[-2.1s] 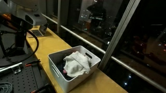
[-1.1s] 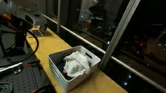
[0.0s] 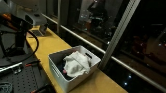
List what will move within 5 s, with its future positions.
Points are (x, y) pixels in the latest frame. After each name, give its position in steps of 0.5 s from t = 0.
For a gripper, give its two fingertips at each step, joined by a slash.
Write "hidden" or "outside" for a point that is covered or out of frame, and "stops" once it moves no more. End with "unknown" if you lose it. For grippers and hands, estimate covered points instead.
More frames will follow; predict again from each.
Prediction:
white towel: (77, 64) (77, 64) (77, 64) (77, 64) (77, 64) (77, 64) (77, 65) (76, 67) (76, 68) (78, 51) (68, 33)
gripper: (20, 49)/(22, 39) (20, 49)/(22, 39) (25, 49)/(25, 38) (48, 47)/(44, 39) (67, 47)/(60, 43) (77, 55)/(70, 51) (78, 66)/(72, 61) (76, 72)/(72, 65) (76, 69)/(75, 66) (79, 49)/(79, 49) (71, 25)/(71, 25)

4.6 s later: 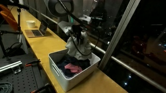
white towel: (79, 47) (66, 29) (55, 23) (57, 34) (55, 41) (53, 51) (52, 52) stops
pink cloth: (73, 68) (73, 68) (73, 68) (73, 68) (73, 68) (73, 68) (73, 68) (73, 69) (73, 70) stops
orange and white printed cloth: hidden (79, 57) (79, 57) (79, 57) (79, 57) (79, 57) (79, 57) (79, 57) (79, 58) (80, 61) (80, 61)
gripper: (78, 44)/(78, 44) (67, 23)/(67, 23) (56, 21)/(56, 21) (57, 30)/(57, 30) (56, 34)/(54, 32) (65, 35)/(61, 31) (76, 45)/(70, 41) (78, 58)/(73, 53) (80, 64)/(75, 59) (79, 72)/(74, 66) (79, 71)/(76, 67)

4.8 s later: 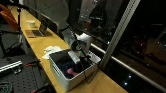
navy garment: (74, 68) (75, 63) (75, 45) (69, 26) (57, 13) (53, 11) (56, 19) (57, 27) (58, 35) (56, 45) (56, 48)
pink cloth: (73, 72) (73, 67) (71, 47) (65, 27) (54, 13) (50, 11) (54, 21) (56, 30) (57, 37) (58, 47) (58, 49)
orange and white printed cloth: (80, 62) (80, 60) (79, 54) (75, 45) (58, 35) (45, 31) (52, 37) (56, 41) (57, 44) (54, 44) (54, 44)
gripper: (79, 72)/(75, 67) (80, 65)/(79, 62) (79, 44)/(79, 43) (71, 23)/(70, 23) (57, 8)/(56, 8) (54, 8)/(54, 8) (59, 17)/(58, 17) (60, 26)/(59, 26) (60, 27)/(59, 26) (65, 30)/(60, 27) (79, 41)/(72, 37)

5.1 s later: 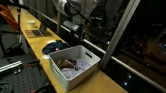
brown plush toy: (66, 64) (66, 64) (66, 65) (67, 66) (67, 65) (69, 62) (71, 50) (66, 31) (51, 18) (43, 22) (40, 35)
lilac patterned garment: (75, 70) (75, 70) (75, 70) (75, 71) (75, 71) (75, 70) (79, 60) (78, 41) (63, 27) (54, 30) (51, 39)
gripper: (80, 43)/(73, 39) (79, 56)/(73, 52) (78, 72)/(73, 66) (77, 77)/(73, 71) (77, 77)/(74, 73) (78, 70)/(78, 70) (83, 54)/(83, 54) (82, 33)/(82, 33) (64, 18)/(64, 18) (54, 23)/(54, 23) (52, 33)/(51, 33)

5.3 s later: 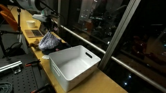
brown plush toy: (37, 45) (33, 47) stops
gripper: (52, 31)/(49, 30) (65, 21)/(58, 19) (68, 18)/(60, 16) (68, 18)/(60, 16) (68, 18)/(60, 16) (67, 21)/(59, 18) (63, 28)/(56, 26) (60, 33)/(54, 31) (58, 42)/(53, 40) (58, 49)/(53, 46) (57, 46)/(54, 45)

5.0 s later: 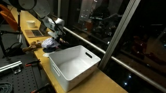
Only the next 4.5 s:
lilac patterned garment: (51, 43) (50, 40) (49, 36) (50, 33) (54, 30) (62, 26) (69, 23) (76, 20) (77, 25) (77, 30)
gripper: (57, 46)/(54, 45) (54, 39)/(54, 39) (52, 29)/(51, 29) (51, 24)/(51, 24) (57, 19)/(57, 19) (65, 7)/(65, 7) outside outside (85, 3)/(84, 3) (83, 12)/(83, 12)

